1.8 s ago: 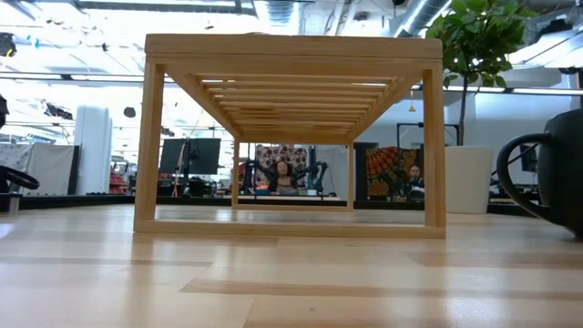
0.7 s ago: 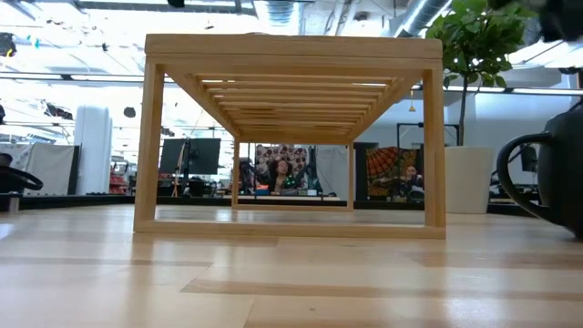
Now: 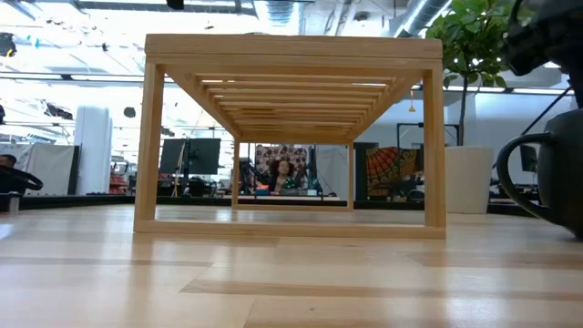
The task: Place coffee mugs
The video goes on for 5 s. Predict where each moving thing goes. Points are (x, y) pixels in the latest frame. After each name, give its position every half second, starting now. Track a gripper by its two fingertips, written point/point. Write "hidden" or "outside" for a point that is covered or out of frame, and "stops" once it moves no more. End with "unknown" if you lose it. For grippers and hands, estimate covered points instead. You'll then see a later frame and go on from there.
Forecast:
black mug: (567, 174) (567, 174) (496, 131) (424, 88) (353, 46) (348, 50) (343, 55) stops
right gripper: (579, 117)/(581, 113) (574, 144)/(581, 144) (502, 110)/(511, 110) (431, 76)/(440, 76) (359, 42)/(369, 42) (366, 33)/(374, 33) (373, 24)/(379, 24) outside outside outside outside

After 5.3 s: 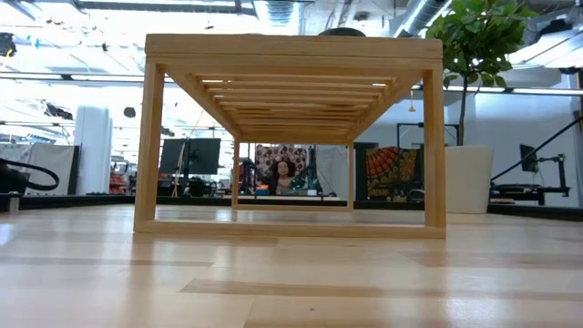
grey floral mug: hidden hidden hidden hidden hidden (166, 7) (202, 19) (220, 27) (227, 31) stops

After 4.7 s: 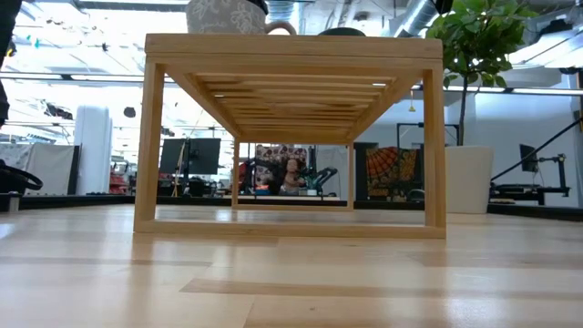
grey floral mug: (230, 32) (232, 34) (232, 35) (232, 35) (249, 36) stops
left gripper: (217, 26)/(235, 20) outside outside (179, 44)/(188, 40) (175, 33)/(183, 30) (153, 16)/(159, 16) (147, 15)/(154, 16) (146, 15)/(153, 15) stops
right gripper: (438, 13)/(445, 14) (437, 11)/(444, 12) (437, 11)/(444, 12) (437, 11)/(444, 12) (441, 9)/(448, 9) (471, 9)/(485, 10) outside outside outside outside outside

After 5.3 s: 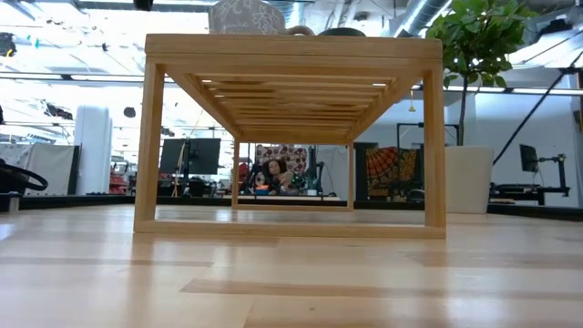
pink mug: hidden hidden (366, 25) (353, 29) stops
left gripper: (141, 9)/(149, 11) (141, 9)/(149, 10) (141, 8)/(149, 10) (141, 8)/(149, 10) (142, 6)/(150, 7) (145, 3)/(151, 4) outside (169, 13)/(169, 18) (153, 29)/(153, 35) (149, 41)/(149, 47) (149, 55)/(149, 61)
right gripper: outside outside (384, 19)/(396, 21) (372, 20)/(385, 24) (381, 9)/(395, 18) outside outside outside outside outside (432, 0)/(437, 2)

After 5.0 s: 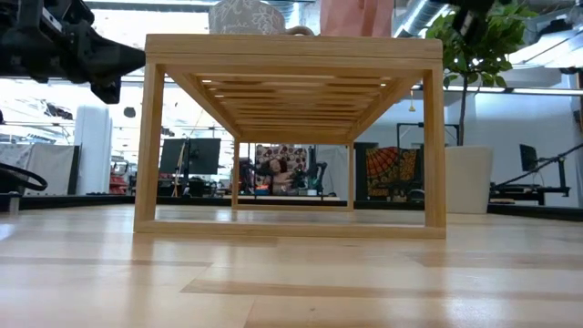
left gripper: (149, 55)/(149, 61) (148, 69)/(148, 76) (148, 80)/(148, 87) stops
right gripper: (432, 0)/(437, 2) (456, 18)/(460, 22) (474, 39)/(476, 44) (467, 72)/(468, 78) stops

